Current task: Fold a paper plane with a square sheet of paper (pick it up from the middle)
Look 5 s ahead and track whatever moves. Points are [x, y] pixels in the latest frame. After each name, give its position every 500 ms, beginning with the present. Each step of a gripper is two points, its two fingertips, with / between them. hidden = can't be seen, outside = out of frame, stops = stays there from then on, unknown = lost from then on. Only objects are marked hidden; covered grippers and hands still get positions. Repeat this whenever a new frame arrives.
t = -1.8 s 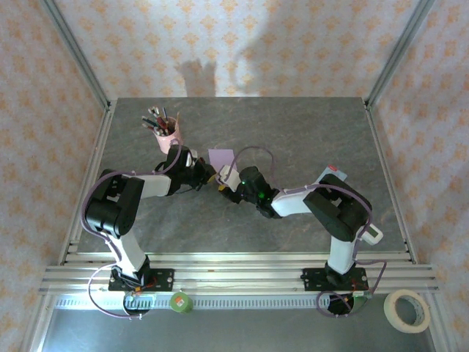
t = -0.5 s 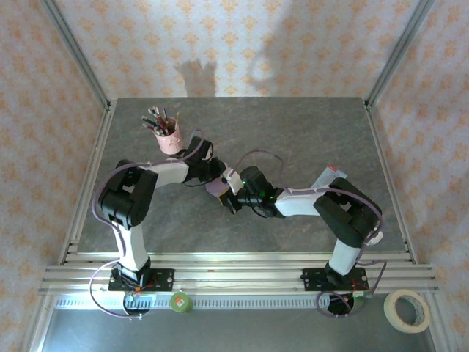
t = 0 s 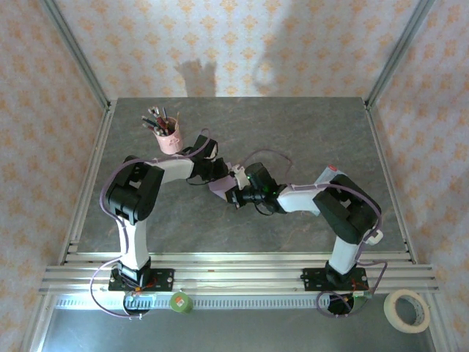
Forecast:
robot's left gripper: [224, 175]/[227, 174] [225, 175]/[227, 174] [225, 175]/[227, 174] [226, 175]/[228, 175] [227, 175]/[228, 174] [222, 173]/[224, 173] [221, 175]/[223, 174] [222, 174]/[223, 174] [218, 166]/[222, 164] [224, 180]/[225, 179] [221, 183]/[222, 182]

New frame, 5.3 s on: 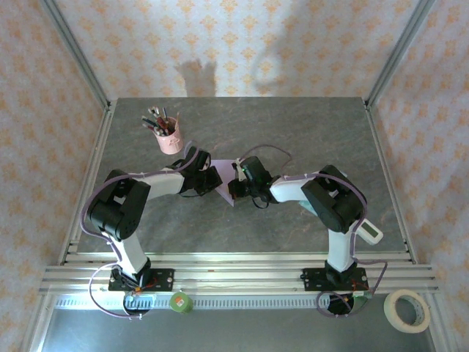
robot's right gripper: [230, 188]/[230, 188] [230, 187]/[230, 187] [229, 184]/[235, 183] [229, 181]/[231, 181] [224, 192]/[225, 191] [225, 195]/[226, 195] [226, 196]/[227, 196] [234, 203]/[235, 203] [236, 203]/[238, 202] [232, 199]/[233, 199] [232, 198]/[232, 198]

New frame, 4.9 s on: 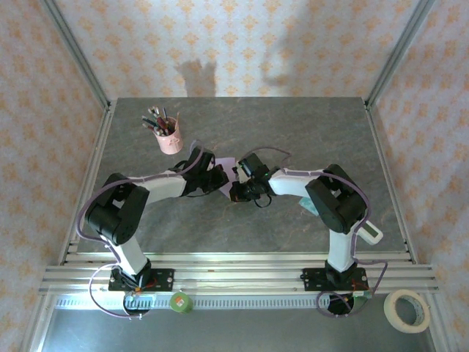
robot's left gripper: [226, 180]/[227, 180] [227, 188]/[228, 187] [225, 189]/[225, 189] [208, 179]/[208, 179] [200, 171]/[202, 170] [189, 175]/[198, 167] [188, 179]/[204, 166] [197, 184]/[211, 171] [201, 185]/[213, 174] [209, 188]/[218, 179] [209, 186]/[214, 180]
robot's right gripper: [232, 198]/[232, 198] [232, 198]/[232, 198] [233, 199]/[233, 199] [234, 200]/[234, 200] [230, 194]/[232, 194] [225, 175]/[231, 176] [227, 182]/[232, 183] stops

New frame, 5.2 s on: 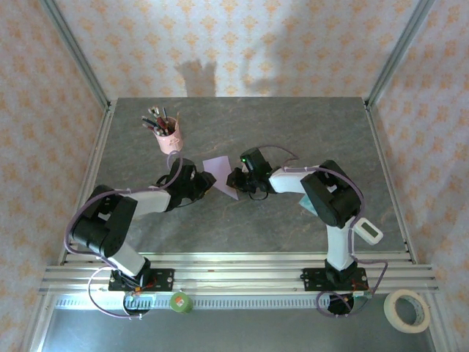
robot's left gripper: [210, 186]/[214, 180] [210, 187]/[214, 183] [213, 185]/[216, 181] [216, 176]/[219, 171] [214, 179]/[218, 175] [215, 177]/[217, 176] [214, 178]/[214, 178] [214, 174]/[214, 174] stops
robot's right gripper: [228, 184]/[231, 185] [228, 184]/[231, 185] [228, 184]/[231, 185] [228, 184]/[231, 185] [228, 184]/[231, 185] [226, 184]/[231, 185] [230, 168]/[240, 166] [223, 183]/[232, 177] [220, 186]/[228, 181] stops

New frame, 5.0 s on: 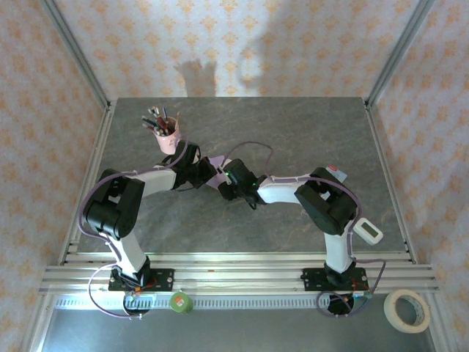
robot's left gripper: [215, 173]/[216, 173] [215, 174]/[216, 173] [199, 167]/[203, 162] [205, 176]/[208, 171] [211, 179]/[218, 172] [211, 181]/[217, 175] [210, 182]/[217, 176] [211, 182]/[217, 176] [211, 182]/[217, 176] [210, 172]/[215, 168] [219, 171]/[220, 170]

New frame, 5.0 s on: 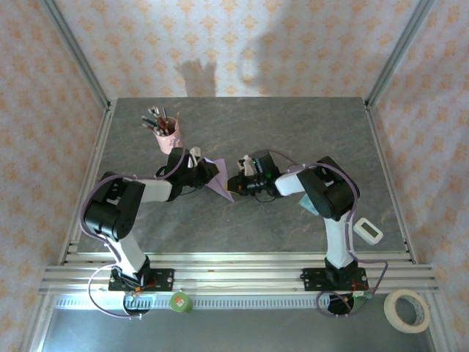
robot's right gripper: [225, 189]/[225, 189] [226, 189]/[227, 189] [226, 189]/[227, 189] [228, 191]/[230, 192] [230, 193]/[232, 193] [231, 193]/[232, 193] [234, 187]/[242, 188] [228, 188]/[235, 187] stops

